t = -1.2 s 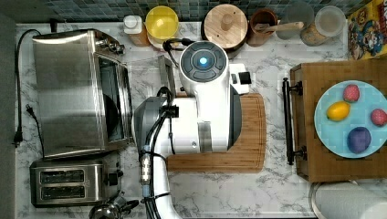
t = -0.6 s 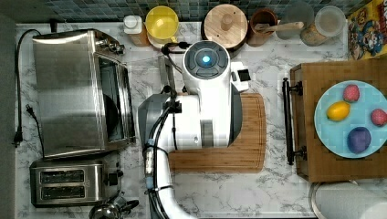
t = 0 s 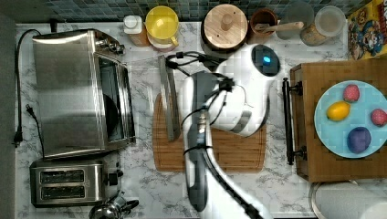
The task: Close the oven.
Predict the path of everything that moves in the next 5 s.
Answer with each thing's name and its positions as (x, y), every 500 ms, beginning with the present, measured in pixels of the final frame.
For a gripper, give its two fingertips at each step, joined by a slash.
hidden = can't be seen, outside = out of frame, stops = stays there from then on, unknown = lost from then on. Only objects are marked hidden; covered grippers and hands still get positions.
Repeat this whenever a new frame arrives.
glass toaster oven door: (153, 100) (153, 100) (153, 100) (153, 100) (153, 100) (153, 100) (153, 100) (153, 100) (151, 100) (137, 100) (115, 102)
gripper: (200, 99)/(195, 98) (203, 97)/(198, 96) (194, 95)/(191, 95) (189, 97)/(185, 97) (186, 96)/(183, 96) (182, 96)/(178, 96) (180, 98)/(176, 98) (178, 100)/(174, 100) (175, 100)/(171, 100) (162, 97)/(158, 97) (132, 99)/(127, 100)

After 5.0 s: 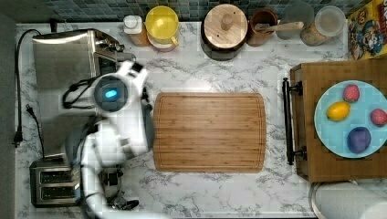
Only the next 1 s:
gripper: (132, 99)/(127, 100) (105, 109)/(100, 111) (103, 120)/(96, 121)

